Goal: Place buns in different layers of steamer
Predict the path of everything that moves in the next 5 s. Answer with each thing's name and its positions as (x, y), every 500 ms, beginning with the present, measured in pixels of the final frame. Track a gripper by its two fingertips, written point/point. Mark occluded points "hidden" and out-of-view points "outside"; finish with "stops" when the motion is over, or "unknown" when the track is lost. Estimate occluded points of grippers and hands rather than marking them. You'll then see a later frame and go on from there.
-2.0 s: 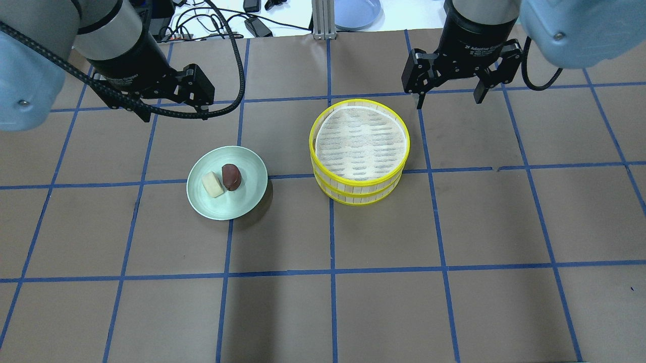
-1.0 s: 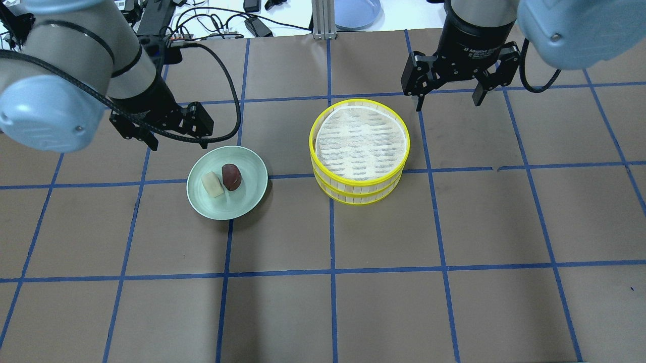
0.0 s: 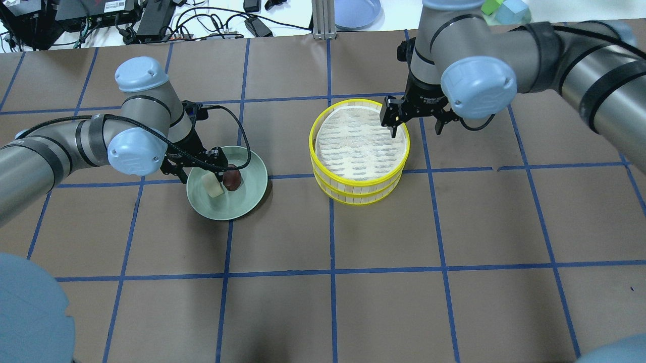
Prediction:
white bun: (212, 185) (210, 185) (212, 173) (213, 159) (218, 146) (280, 149) (340, 158) (349, 159) (342, 140) hidden hidden
yellow-rimmed steamer tier: (359, 147) (359, 147) (367, 143) (377, 138) (388, 133) (433, 134) (454, 136) (451, 136) (437, 133) (380, 137) (359, 149)
robot's left gripper: (188, 181)/(220, 179) (192, 180)/(220, 179) (204, 179)/(211, 179) (202, 160)/(205, 160) (217, 139)/(219, 139) (278, 138)/(280, 138) (334, 148)/(336, 147) (342, 163)/(356, 156) (292, 140)/(331, 134) (204, 138)/(242, 139) (203, 162)/(237, 158)
robot's right gripper: (395, 133)/(436, 131) (393, 146)/(427, 144) (406, 147)/(413, 146) (410, 145)/(414, 145) (435, 130)/(439, 130) (485, 123)/(489, 123) (500, 124)/(504, 124) (500, 126)/(503, 125) (486, 124)/(490, 124) (428, 131)/(432, 131) (406, 144)/(410, 144)

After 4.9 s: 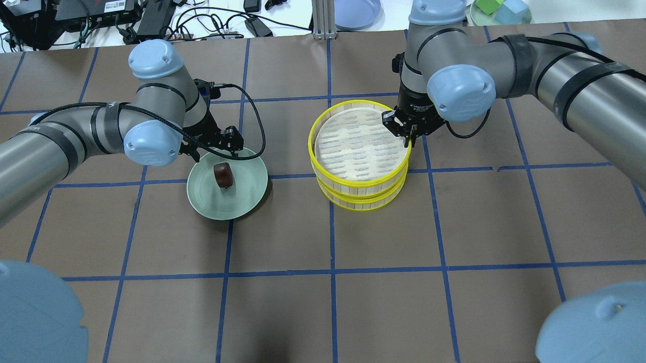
brown bun: (223, 175) (224, 175) (228, 175) (229, 162) (249, 139) (289, 130) (333, 139) (342, 147) stops
robot's left gripper: (200, 160)/(235, 157) (210, 169)/(243, 165) (222, 171)/(235, 170) (224, 158)/(228, 158) (232, 131)/(236, 130) (285, 118)/(289, 117) (334, 135)/(338, 132) (333, 142)/(355, 131) (314, 130)/(352, 114) (229, 109)/(272, 101) (156, 112)/(208, 106)
robot's right gripper: (407, 144)/(411, 144) (406, 147)/(410, 147) (408, 148)/(412, 148) (407, 152)/(413, 151) (396, 127)/(433, 127) (415, 96)/(466, 96) (425, 86)/(479, 85) (426, 89)/(480, 88) stops

